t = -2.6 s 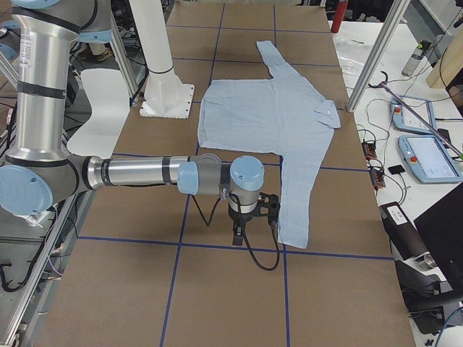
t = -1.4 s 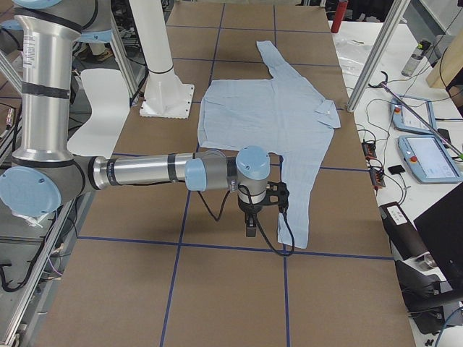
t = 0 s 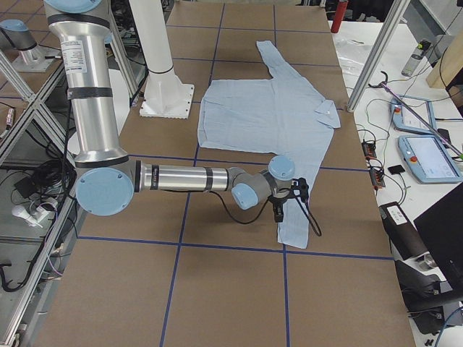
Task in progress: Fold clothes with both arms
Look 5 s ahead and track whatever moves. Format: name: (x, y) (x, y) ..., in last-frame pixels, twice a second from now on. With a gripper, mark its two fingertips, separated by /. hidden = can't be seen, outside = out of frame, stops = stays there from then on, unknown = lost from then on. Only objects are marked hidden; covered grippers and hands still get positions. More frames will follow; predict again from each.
robot's right gripper: (274, 197)/(276, 217) (280, 215)/(286, 236) (287, 224)/(293, 245) (286, 228)/(291, 247) (284, 229)/(288, 247) (283, 232)/(287, 245) (284, 235)/(286, 242) (285, 238)/(285, 238) (284, 235)/(285, 242) stops

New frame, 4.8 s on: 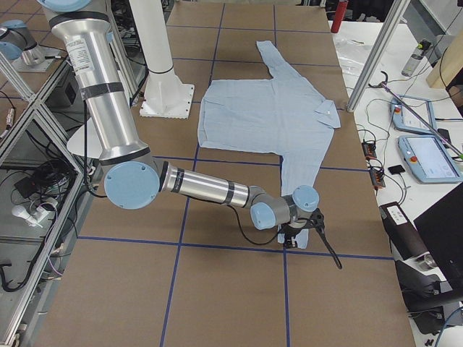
light blue long-sleeved shirt: (275, 125) (275, 125) (275, 125) (275, 125) (275, 124) (273, 120) (271, 117) (270, 114) stops
robot's right gripper: (283, 233)/(285, 245) (281, 234)/(284, 246) (281, 236)/(283, 247) (284, 237)/(284, 240) (291, 227)/(291, 228) (303, 189)/(304, 190) (309, 132)/(309, 132) (302, 92)/(303, 93) (297, 87)/(297, 87) (293, 88)/(293, 88) (280, 77)/(283, 82)

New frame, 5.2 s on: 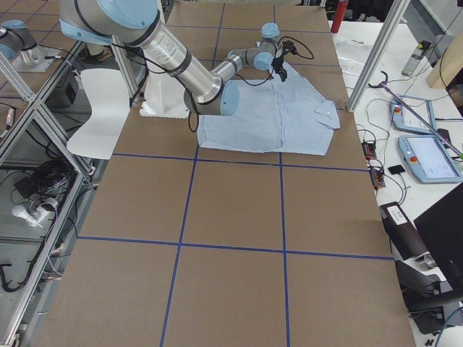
robot's left gripper: outside outside (274, 2)/(274, 7) (268, 13)/(269, 18) (266, 18)/(268, 24) (262, 29)/(265, 34) (258, 38)/(262, 42) (258, 39)/(261, 43) stops
robot's right gripper: (278, 74)/(283, 81) (282, 72)/(288, 82) (291, 91)/(296, 105) (297, 115)/(304, 130) (300, 132)/(309, 149) (298, 135)/(307, 152) stops

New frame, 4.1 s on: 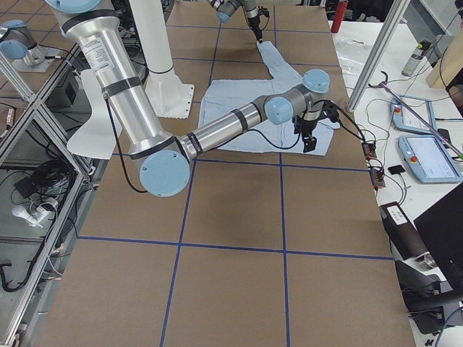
robot's left gripper: (258, 40)/(260, 44) (257, 42)/(259, 45) (257, 43)/(258, 45) (257, 43)/(257, 43) (258, 40)/(258, 40) (262, 39)/(262, 39) (272, 44)/(272, 44) (284, 54)/(284, 54) (297, 61)/(297, 61) (298, 63)/(298, 63) (292, 75)/(292, 75)
robot's right gripper: (297, 134)/(305, 151) (296, 134)/(305, 151) (296, 134)/(305, 151) (296, 134)/(305, 152) (295, 136)/(304, 154) (293, 140)/(301, 158) (284, 140)/(292, 158) (281, 137)/(288, 155) (279, 138)/(285, 157) stops

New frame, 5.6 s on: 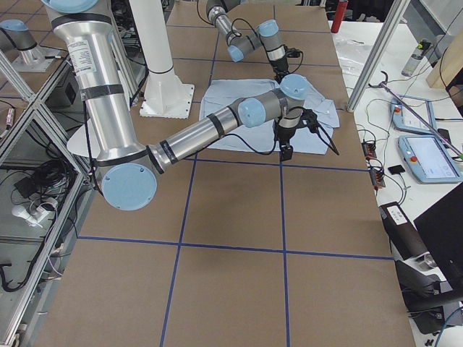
robot's left gripper: (289, 94)/(289, 94) (290, 98)/(290, 98) (291, 98)/(291, 98) (293, 101)/(293, 101) (287, 107)/(286, 110) (285, 103)/(281, 111) (280, 89)/(275, 97) (267, 63)/(262, 70) (256, 54)/(252, 61) (252, 50)/(249, 56) (251, 48)/(247, 55)
robot's right gripper: (276, 141)/(283, 160) (276, 143)/(282, 161) (276, 143)/(282, 162) (277, 143)/(283, 162) (277, 143)/(283, 162) (277, 140)/(283, 159) (275, 134)/(279, 154) (265, 124)/(267, 143) (245, 114)/(245, 130) (224, 114)/(222, 128) (214, 125)/(212, 140)

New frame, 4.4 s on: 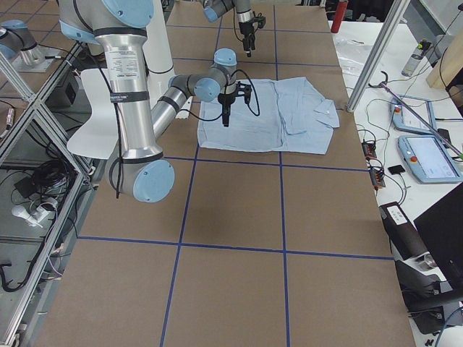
robot's left gripper: (253, 51)/(249, 57) (252, 48)/(248, 55) (251, 49)/(247, 55) (250, 50)/(247, 56) (250, 50)/(247, 56) (250, 50)/(247, 56) (251, 50)/(247, 56) (251, 50)/(247, 56) (251, 50)/(247, 56) (245, 53)/(243, 59) (224, 67)/(225, 73)
robot's right gripper: (228, 112)/(227, 127) (215, 122)/(214, 137) (211, 131)/(210, 146) (207, 136)/(206, 150) (204, 137)/(204, 147) (207, 140)/(206, 150) (207, 141)/(207, 149) (209, 143)/(209, 146) (210, 144)/(210, 144) (211, 142)/(211, 142) (213, 137)/(213, 137)

